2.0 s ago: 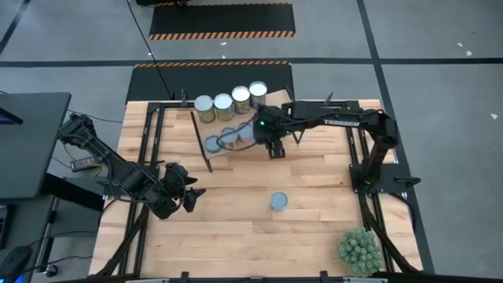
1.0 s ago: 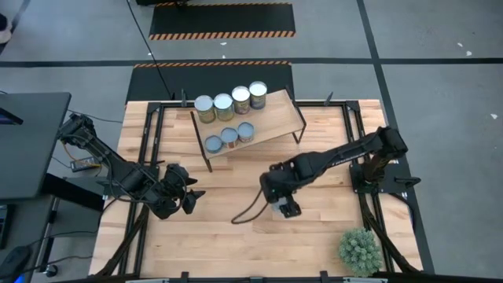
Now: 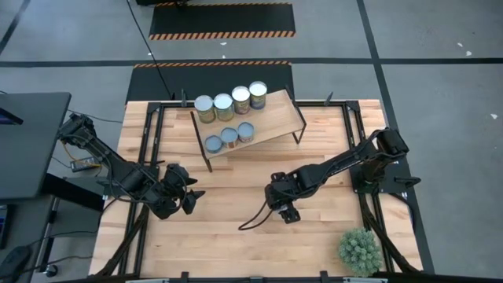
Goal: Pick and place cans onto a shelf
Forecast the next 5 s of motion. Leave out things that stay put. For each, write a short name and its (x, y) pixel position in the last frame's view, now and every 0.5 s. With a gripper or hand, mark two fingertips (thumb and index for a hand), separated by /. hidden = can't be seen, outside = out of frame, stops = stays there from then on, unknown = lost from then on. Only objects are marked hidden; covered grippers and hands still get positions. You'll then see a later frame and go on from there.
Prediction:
short can with light blue label: (278, 202) (275, 189) (270, 147) (268, 132) (266, 126) stops
robot's left gripper: (198, 181)/(205, 192) (198, 182)/(205, 192) (198, 181)/(206, 191) (199, 176)/(207, 186) (199, 176)/(208, 185) (199, 177)/(208, 186) (199, 177)/(208, 186) (199, 177)/(208, 186) (199, 179)/(207, 189) (192, 176)/(199, 184) (189, 171)/(192, 174)
robot's right gripper: (279, 214)/(274, 196) (275, 199)/(270, 185) (269, 157)/(264, 142) (266, 135)/(264, 120) (262, 133)/(259, 118) (261, 134)/(258, 119) (261, 133)/(258, 115) (258, 134)/(255, 115) (251, 130)/(249, 110) (260, 141)/(260, 123) (273, 154)/(274, 140)

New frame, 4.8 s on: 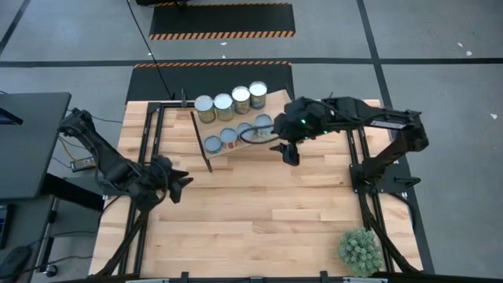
robot's left gripper: (189, 174)/(193, 179) (189, 166)/(189, 166) (185, 159)/(185, 159) (180, 153)/(180, 153) (176, 148)/(176, 148) (174, 146)/(174, 146) (177, 145)/(177, 145) (182, 145)/(182, 145) (184, 141)/(184, 141) (189, 143)/(189, 143) (192, 146)/(192, 146)
robot's right gripper: (269, 148)/(270, 133) (276, 160)/(278, 148) (286, 165)/(286, 158) (292, 167)/(292, 166) (299, 165)/(299, 164) (303, 164)/(303, 164) (306, 156)/(306, 156) (316, 146)/(316, 146) (315, 145)/(315, 145) (311, 147)/(311, 147) (305, 151)/(305, 151)

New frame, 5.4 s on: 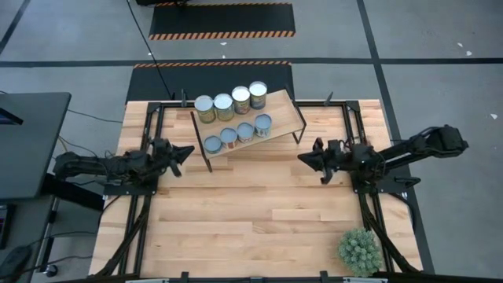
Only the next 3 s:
human hand: outside outside outside (3, 261)/(19, 253) (8, 244)/(24, 241) (9, 245)/(24, 242) (9, 249)/(24, 246)

